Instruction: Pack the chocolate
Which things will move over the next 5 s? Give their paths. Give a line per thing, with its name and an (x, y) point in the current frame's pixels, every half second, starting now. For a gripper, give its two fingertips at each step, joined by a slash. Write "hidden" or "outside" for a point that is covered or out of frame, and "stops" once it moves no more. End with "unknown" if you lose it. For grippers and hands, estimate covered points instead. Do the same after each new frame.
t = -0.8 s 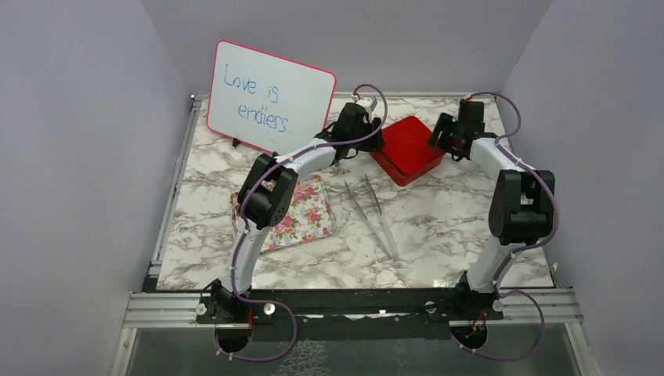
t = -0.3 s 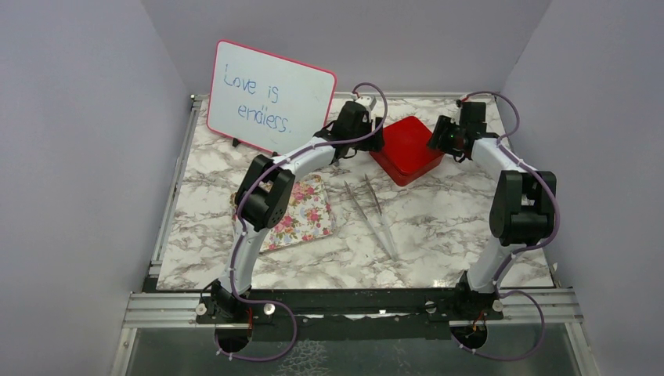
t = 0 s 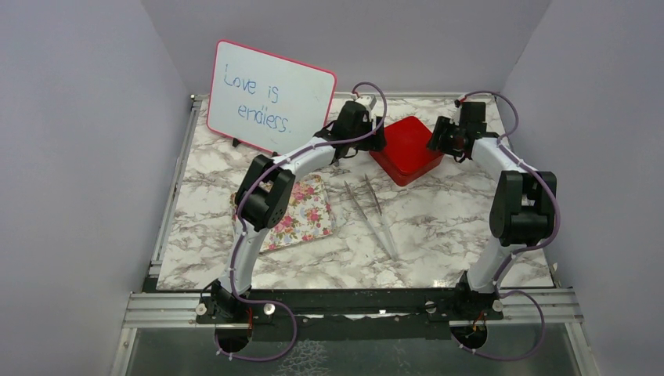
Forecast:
robot's left gripper: (366, 140)/(385, 143) (372, 148)/(387, 149) (373, 154)/(389, 155) (369, 151)/(389, 151) (370, 151)/(388, 151) (371, 150)/(388, 150) (375, 145)/(380, 144) stops
robot's right gripper: (426, 147)/(440, 151) (425, 150)/(438, 152) (423, 158)/(438, 161) (424, 137)/(443, 141) (412, 127)/(430, 129) (407, 134)/(419, 131) (412, 138)/(425, 137) (420, 131)/(434, 135) (417, 141)/(417, 141) (391, 170)/(391, 170) (396, 166)/(396, 166)

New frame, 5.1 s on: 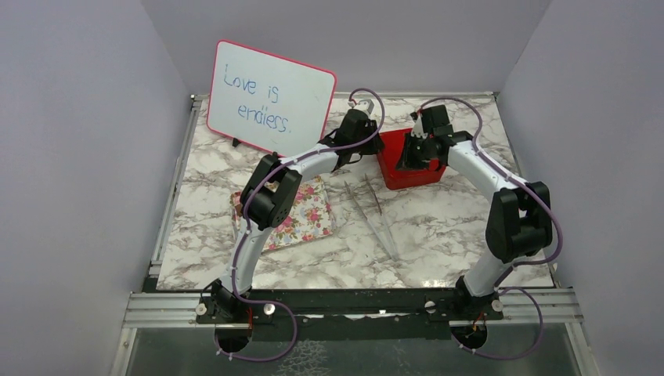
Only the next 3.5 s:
robot's left gripper: (377, 146)/(382, 146) (374, 146)/(382, 146) (371, 123)/(375, 123) (380, 137)/(384, 137) (366, 131)/(381, 132) (331, 127)/(358, 133) (307, 168)/(333, 176) (298, 165)/(325, 173)
robot's right gripper: (396, 169)/(396, 169) (397, 171)/(397, 171) (412, 155)/(412, 155) (420, 172)/(420, 172) (417, 167)/(429, 169) (408, 157)/(435, 160) (405, 180)/(429, 179) (410, 184)/(434, 182)

